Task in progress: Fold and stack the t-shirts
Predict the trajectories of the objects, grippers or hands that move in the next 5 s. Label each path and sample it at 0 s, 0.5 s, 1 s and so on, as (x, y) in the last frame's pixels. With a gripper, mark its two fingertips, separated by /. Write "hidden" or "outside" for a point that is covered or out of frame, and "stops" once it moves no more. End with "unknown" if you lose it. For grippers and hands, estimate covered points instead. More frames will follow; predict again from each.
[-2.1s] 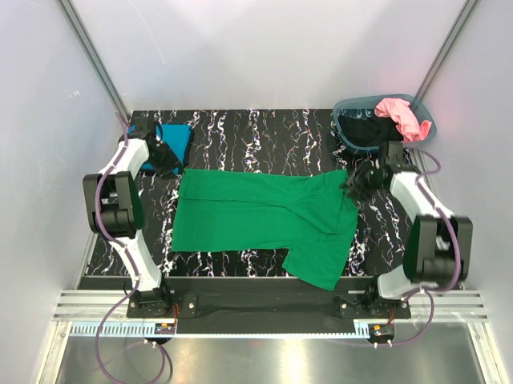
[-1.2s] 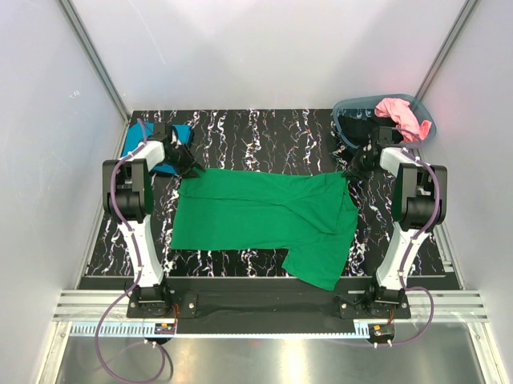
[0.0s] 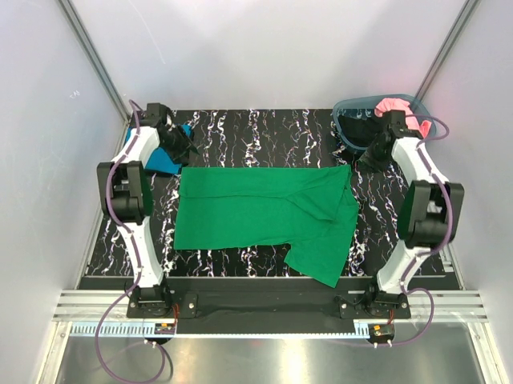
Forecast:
robot's left gripper: (190, 161)/(199, 154) (204, 179)/(213, 171) (215, 187)/(224, 180) (216, 186)/(225, 179) (216, 186)/(225, 179) (211, 184)/(219, 177) stops
robot's right gripper: (359, 166)/(364, 170) (322, 209)/(331, 213) (319, 215)/(332, 219) (319, 217)/(330, 218) (318, 209)/(328, 209) (311, 214)/(325, 209) (311, 212)/(323, 206) (312, 211)/(319, 207) (313, 211)/(313, 211) (317, 200)/(317, 200) (324, 195)/(329, 194)

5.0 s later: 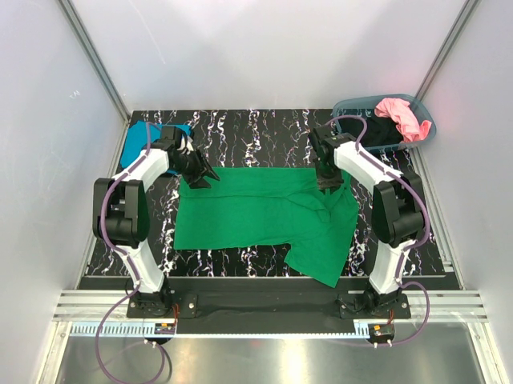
robot's right gripper: (326, 193)/(330, 193) (322, 195)/(325, 194) (306, 209)/(316, 212) (311, 206)/(322, 210) (316, 202)/(318, 203) (312, 203)/(312, 203) (312, 204)/(312, 204) (313, 202)/(313, 202) (316, 199)/(318, 201) (314, 197)/(320, 198) (299, 206)/(305, 204)

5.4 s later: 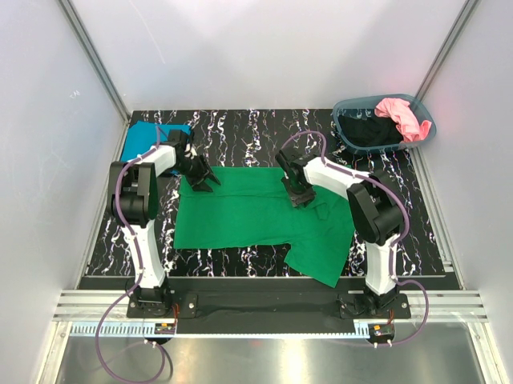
robot's right gripper: (299, 207)/(305, 205) (303, 206)/(303, 206) (292, 206)/(292, 206) (278, 210)/(286, 211) (336, 185)/(342, 188) (344, 177)/(351, 181) (347, 182)/(347, 182) (351, 177)/(354, 179) (343, 186)/(348, 190) (344, 196)/(344, 196) (344, 191)/(350, 194)

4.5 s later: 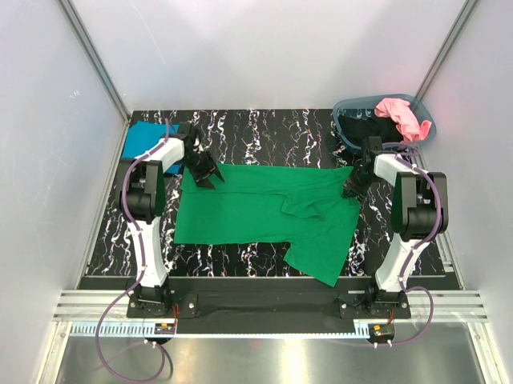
robot's left gripper: (214, 187)/(223, 181) (210, 185)/(219, 179) (263, 188)/(273, 183) (273, 203)/(282, 200) (275, 208)/(284, 205) (277, 209)/(285, 205) (280, 213)/(288, 209) (286, 208)/(286, 208) (276, 217)/(284, 213) (250, 197)/(259, 193) (216, 188)/(224, 183)
robot's right gripper: (344, 196)/(344, 196) (344, 190)/(350, 193) (319, 209)/(325, 212) (323, 220)/(332, 223) (321, 218)/(328, 218) (323, 218)/(323, 218) (325, 218)/(325, 218) (331, 212)/(331, 212) (325, 224)/(332, 224) (318, 218)/(319, 219) (329, 203)/(333, 205)

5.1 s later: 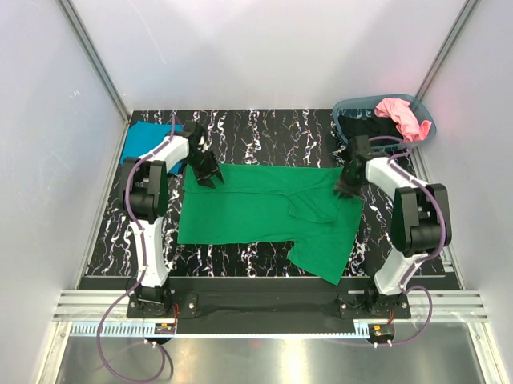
robot's left gripper: (215, 187)/(223, 182) (213, 187)/(222, 183) (209, 177)/(221, 170) (217, 228)/(230, 223) (272, 250)/(285, 249) (305, 213)/(316, 211) (295, 186)/(305, 181) (294, 174)/(303, 168) (278, 205)/(290, 204) (287, 257)/(300, 259) (289, 260)/(303, 262)
robot's right gripper: (335, 195)/(339, 197) (349, 179)/(350, 180) (350, 157)/(360, 166) (352, 242)/(359, 251) (348, 257)/(355, 267) (342, 233)/(351, 242) (340, 219)/(351, 229) (345, 251)/(354, 261) (343, 240)/(352, 251) (344, 260)/(351, 270) (342, 257)/(349, 268)

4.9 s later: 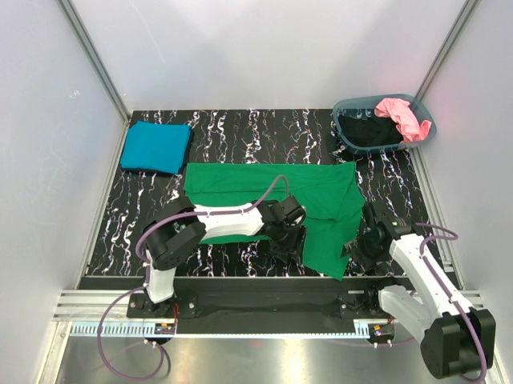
robot's left gripper: (287, 261)/(301, 263) (295, 251)/(309, 254) (310, 255)/(321, 263) (322, 261)/(322, 261) (316, 247)/(316, 247) (333, 244)/(333, 244) (337, 238)/(337, 238) (327, 248)/(327, 248) (323, 250)/(323, 249) (301, 239)/(310, 235) (275, 242)/(285, 240)
robot's right gripper: (342, 258)/(349, 269) (343, 252)/(349, 264) (352, 239)/(359, 251) (353, 247)/(360, 260) (346, 258)/(352, 270) (342, 260)/(346, 268) (343, 255)/(347, 268) (345, 257)/(350, 269) (346, 262)/(346, 262) (352, 242)/(352, 242) (340, 263)/(342, 269)

